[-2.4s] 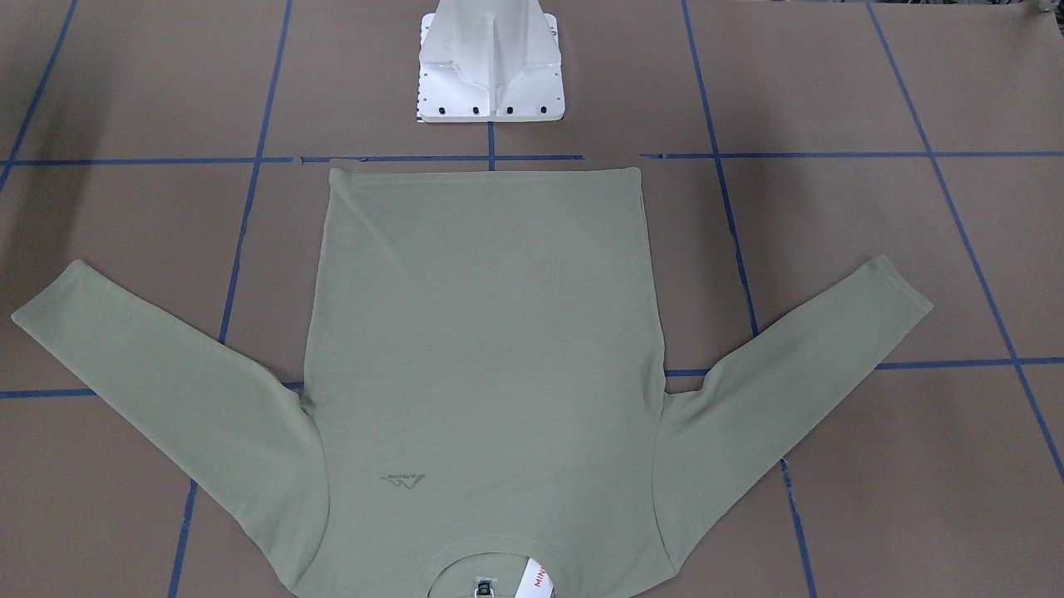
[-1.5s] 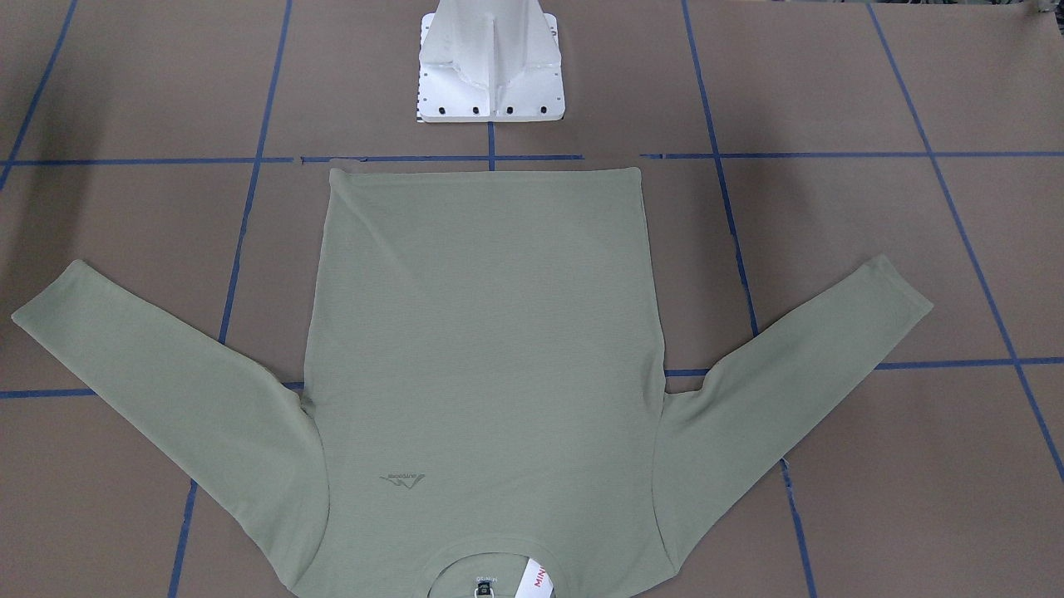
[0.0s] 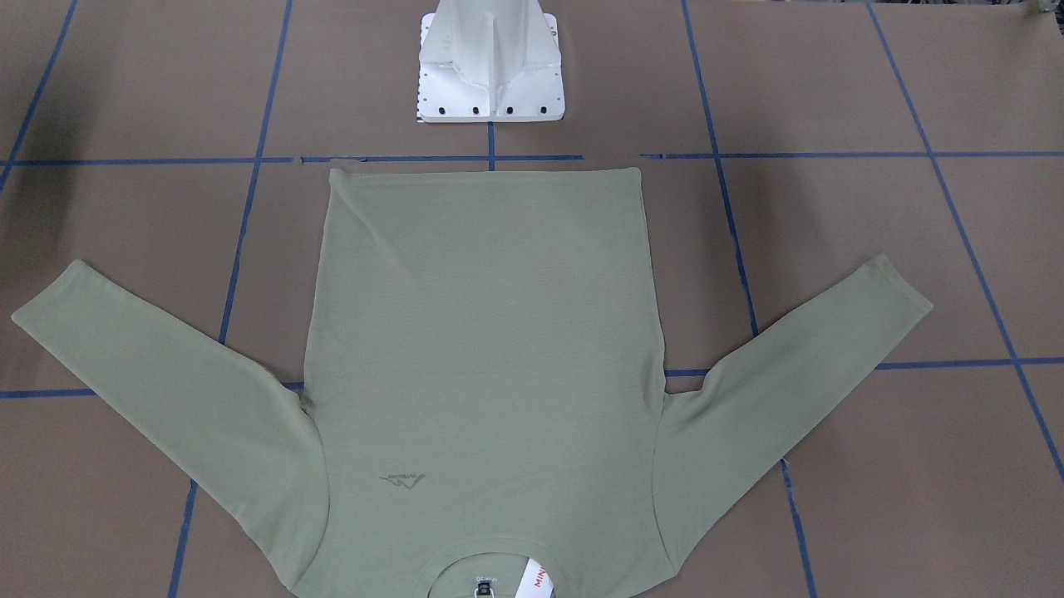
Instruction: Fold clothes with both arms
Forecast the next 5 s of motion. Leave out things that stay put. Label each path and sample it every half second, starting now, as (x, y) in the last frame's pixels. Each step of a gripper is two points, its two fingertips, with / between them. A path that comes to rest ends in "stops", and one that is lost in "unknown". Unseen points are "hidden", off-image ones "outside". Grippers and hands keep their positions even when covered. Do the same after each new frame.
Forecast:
olive green long-sleeve shirt: (477, 397) (477, 397) (477, 397) (477, 397) (478, 397) (479, 397) (489, 397) (504, 398) (517, 399) stops
robot's right gripper: outside (14, 282)/outside (50, 311)/(5, 313) (55, 318)/(11, 320) (45, 321)/(27, 322) (47, 316)/(45, 316) (88, 282)/(86, 282) (284, 286)/(282, 286) (499, 363)/(497, 363) (585, 375)/(583, 374) (601, 387)/(600, 386)

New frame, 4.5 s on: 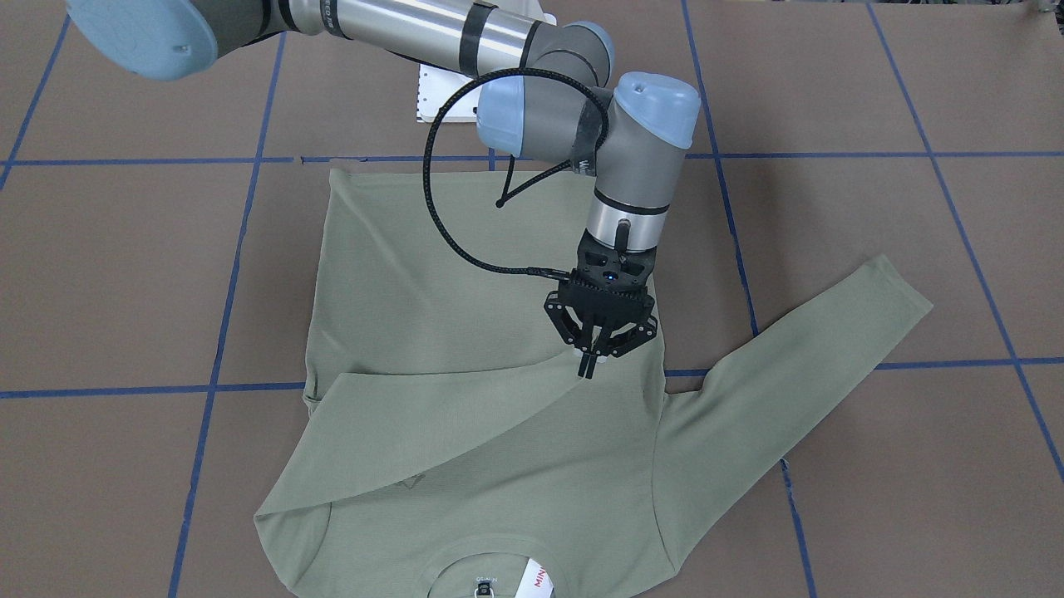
robot's left gripper: outside outside outside outside outside/(1026, 246) (1022, 276)/(955, 254) (941, 273)/(883, 250) (907, 271)/(856, 250) (898, 272)/(864, 258) (884, 270)/(873, 265) (871, 279)/(870, 279)
robot's right gripper: (584, 375)/(582, 374) (602, 386)/(600, 385) (621, 401)/(585, 392) (619, 388)/(542, 370) (420, 371)/(336, 371) (107, 344)/(14, 366) outside outside stops

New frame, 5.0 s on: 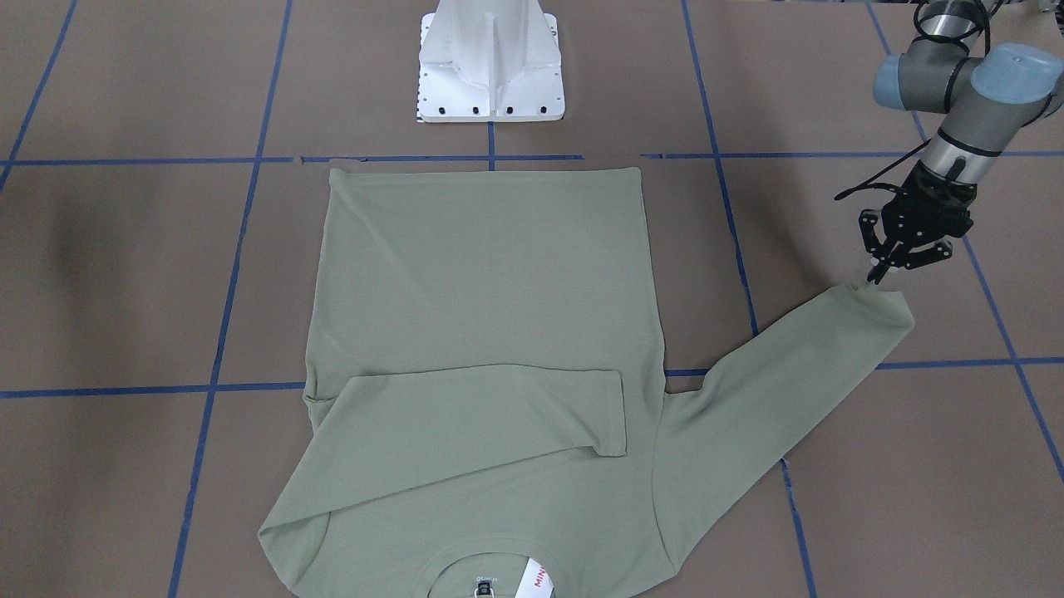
olive green long-sleeve shirt: (519, 400) (507, 399) (495, 397) (489, 396) stops
robot's left gripper: (871, 283)/(870, 283) (858, 342)/(857, 341) (724, 376)/(723, 376) (507, 380)/(506, 379) (404, 351)/(403, 351) (365, 337)/(360, 334) (422, 350)/(362, 319) (579, 354)/(514, 325) (727, 348)/(660, 315) (770, 341)/(706, 303) (773, 339)/(710, 300)
robot's right gripper: outside outside outside outside outside outside outside (110, 307)/(26, 341) (334, 337)/(259, 358) (448, 380)/(382, 388) (463, 386)/(411, 389)

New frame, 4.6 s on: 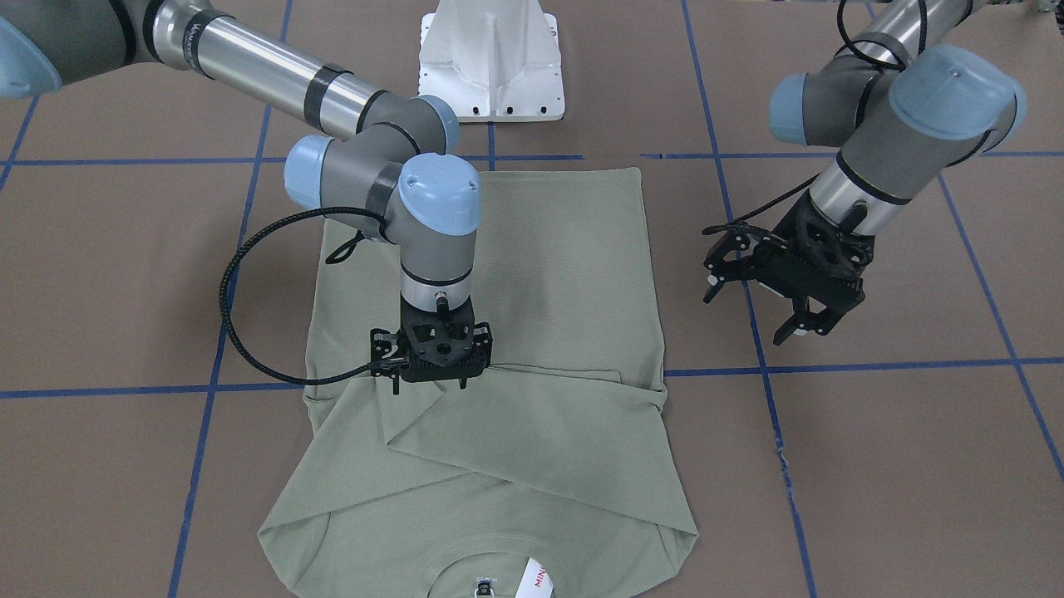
robot's left gripper: (772, 340)/(709, 301) (773, 339)/(710, 300) (772, 337)/(709, 299) (772, 337)/(709, 298) (771, 337)/(708, 298) (768, 333)/(704, 296) (765, 331)/(702, 294) (764, 330)/(701, 294) (759, 322)/(695, 289) (725, 257)/(667, 235) (668, 204)/(630, 193)
robot's right gripper: (458, 384)/(395, 389) (463, 387)/(414, 390) (458, 388)/(417, 391) (448, 391)/(423, 393) (432, 396)/(432, 396) (375, 420)/(374, 420) (327, 424)/(326, 424) (326, 418)/(319, 420) (378, 388)/(318, 402) (342, 294)/(279, 299) (319, 205)/(267, 205)

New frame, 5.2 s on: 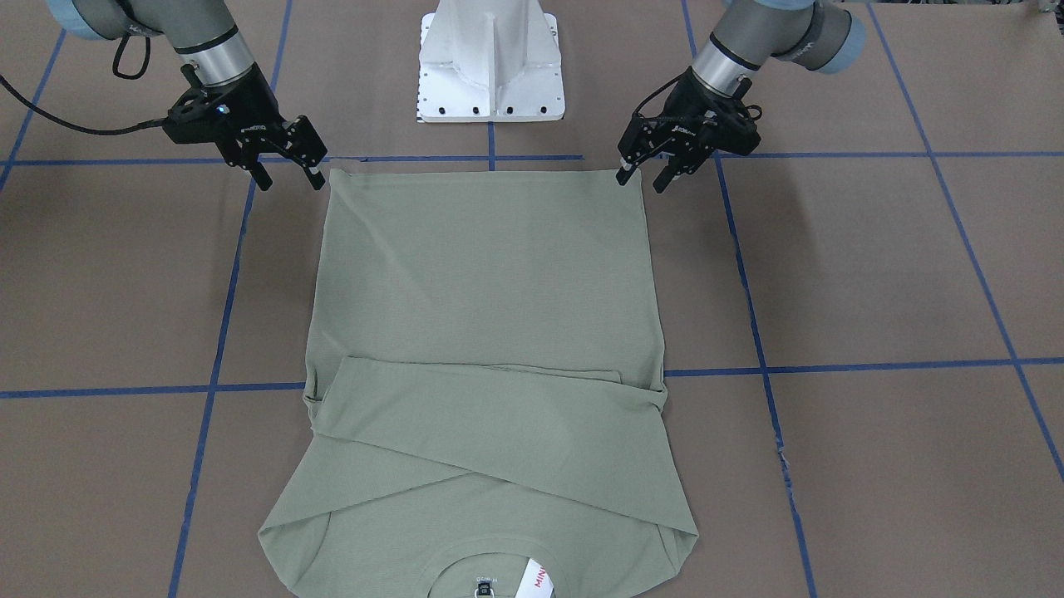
robot's left gripper: (654, 191)/(620, 183) (647, 176)/(615, 172) (648, 179)/(616, 176) (644, 181)/(616, 178) (634, 178)/(617, 176) (628, 176)/(620, 175) (616, 164)/(614, 163) (609, 155)/(607, 155) stops
robot's right gripper: (320, 188)/(272, 189) (321, 173)/(277, 175) (322, 173)/(277, 175) (322, 173)/(277, 175) (322, 173)/(277, 175) (323, 173)/(279, 175) (317, 182)/(287, 178) (325, 181)/(295, 175) (349, 181)/(318, 175) (356, 182)/(326, 176) (347, 186)/(332, 182)

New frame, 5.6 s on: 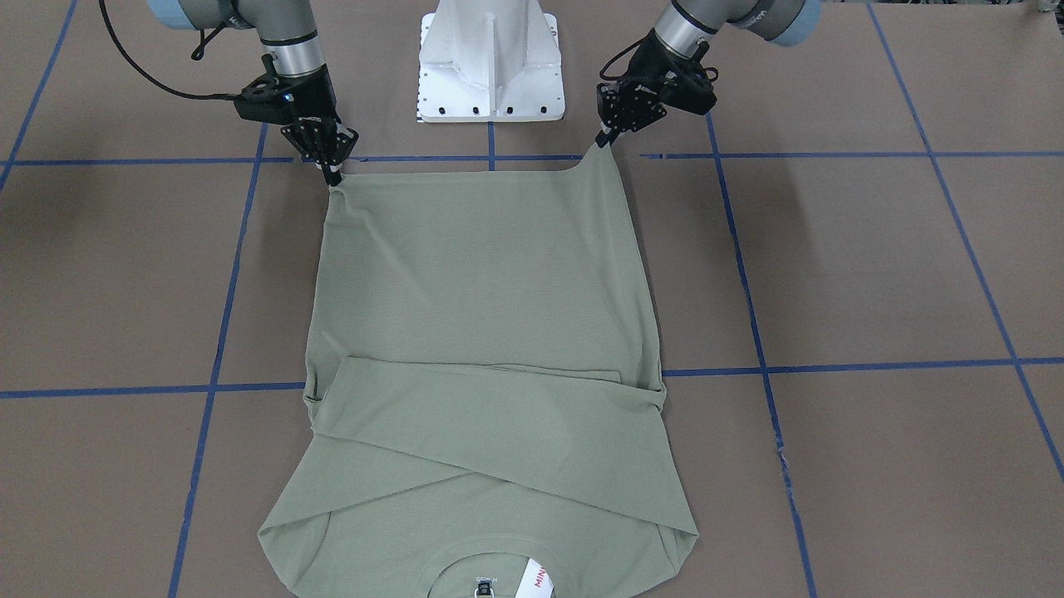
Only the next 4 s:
olive green long-sleeve shirt: (482, 392) (475, 346) (479, 339) (485, 338) (490, 341) (493, 350) stops
robot's left gripper: (601, 147)/(599, 147) (603, 83)/(602, 82) (617, 3)/(615, 2) (620, 144)/(618, 143) (666, 253)/(664, 253) (689, 330)/(686, 330) (687, 387)/(684, 387) (691, 387)/(675, 387) (708, 316)/(649, 304)
robot's right gripper: (336, 184)/(335, 184) (315, 107)/(314, 107) (298, 41)/(298, 41) (326, 115)/(325, 115) (332, 240)/(331, 240) (317, 366)/(316, 366) (305, 405)/(304, 405) (322, 408)/(294, 401) (350, 388)/(282, 380)

